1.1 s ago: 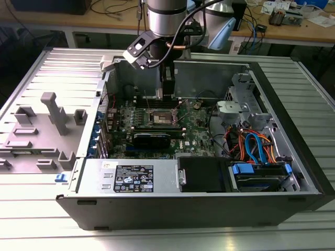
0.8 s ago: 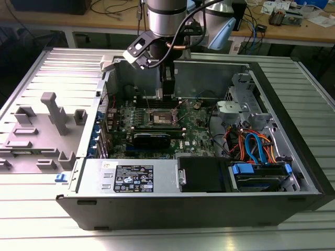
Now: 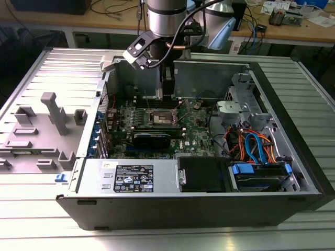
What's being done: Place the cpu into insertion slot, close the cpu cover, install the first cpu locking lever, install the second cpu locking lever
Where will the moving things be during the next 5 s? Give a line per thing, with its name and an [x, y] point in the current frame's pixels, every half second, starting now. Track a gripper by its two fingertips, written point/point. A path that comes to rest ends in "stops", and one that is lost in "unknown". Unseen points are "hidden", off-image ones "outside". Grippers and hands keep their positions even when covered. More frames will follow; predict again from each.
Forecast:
silver CPU chip: [166, 94] [166, 96] [165, 98] [165, 99] [165, 101] [164, 104] [164, 106] [163, 108] [162, 110] [162, 112] [162, 114]
gripper: [166, 100]/[165, 89] [166, 100]/[165, 89] [166, 102]/[165, 91] [166, 104]/[164, 93] [165, 107]/[164, 97] [164, 110]/[163, 99] [164, 112]/[163, 101] [163, 114]/[162, 103] [163, 116]/[162, 105] [162, 117]/[162, 107] [162, 119]/[161, 108]

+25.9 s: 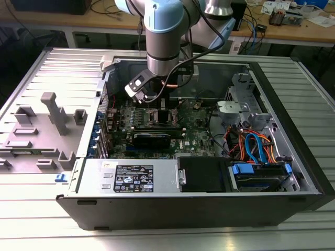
gripper: [162, 123]/[162, 111] [162, 124]/[162, 110] [162, 122]/[162, 108] [163, 120]/[162, 106] [163, 119]/[162, 105] [163, 117]/[163, 108] [163, 113]/[163, 113] stops

